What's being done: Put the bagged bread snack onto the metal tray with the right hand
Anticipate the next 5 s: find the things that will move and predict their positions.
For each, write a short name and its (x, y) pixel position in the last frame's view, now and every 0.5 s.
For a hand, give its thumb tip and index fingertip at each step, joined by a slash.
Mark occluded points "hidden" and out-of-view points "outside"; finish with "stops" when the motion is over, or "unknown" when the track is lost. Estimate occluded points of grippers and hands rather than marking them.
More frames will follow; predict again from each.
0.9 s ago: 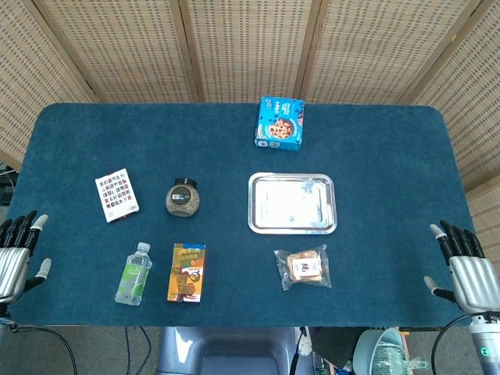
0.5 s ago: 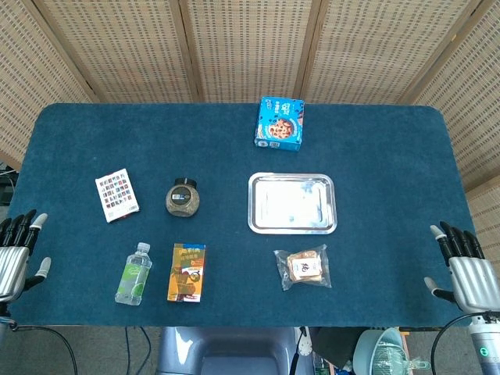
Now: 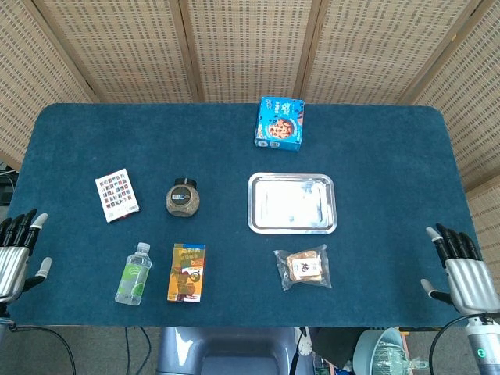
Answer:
left robot hand: (48, 259)/(46, 215) (41, 257)/(35, 212) (38, 256)/(33, 212) (39, 257)/(34, 213) (41, 259)/(36, 215) (41, 257)/(37, 214) (41, 258)/(38, 215) (42, 258)/(39, 216) (41, 257)/(37, 215) stops
right robot hand: (423, 280)/(428, 229) (390, 282)/(381, 232) (361, 287)/(342, 238) (340, 299)/(318, 256) (327, 310)/(297, 270) (316, 295)/(290, 255) (313, 296)/(289, 258) (312, 292)/(287, 254) (314, 291)/(287, 253) (314, 289)/(287, 254) (318, 290)/(292, 259)

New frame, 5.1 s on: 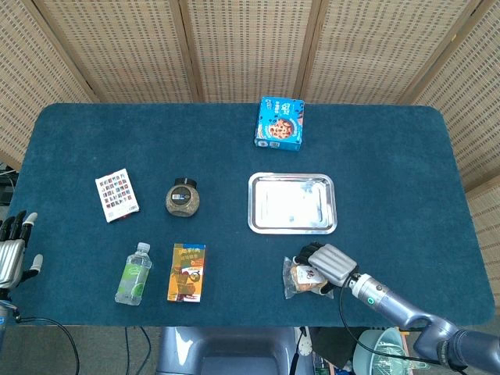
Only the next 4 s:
bagged bread snack: (309, 276) (311, 262) (304, 236) (300, 216) (299, 201) (295, 198) (291, 203) stops
left robot hand: (39, 255)/(35, 214) (38, 255)/(34, 213) (37, 253)/(32, 212) (34, 253)/(28, 212) (32, 253)/(25, 212) (30, 253)/(22, 213) (32, 253)/(26, 213) (39, 254)/(35, 213) (45, 254)/(42, 213)
right robot hand: (319, 291)/(294, 260) (322, 276)/(297, 245) (315, 250)/(290, 221) (310, 230)/(287, 202) (307, 216)/(286, 188) (308, 210)/(283, 178) (324, 211)/(295, 172) (357, 212)/(334, 166) (414, 227)/(410, 175)

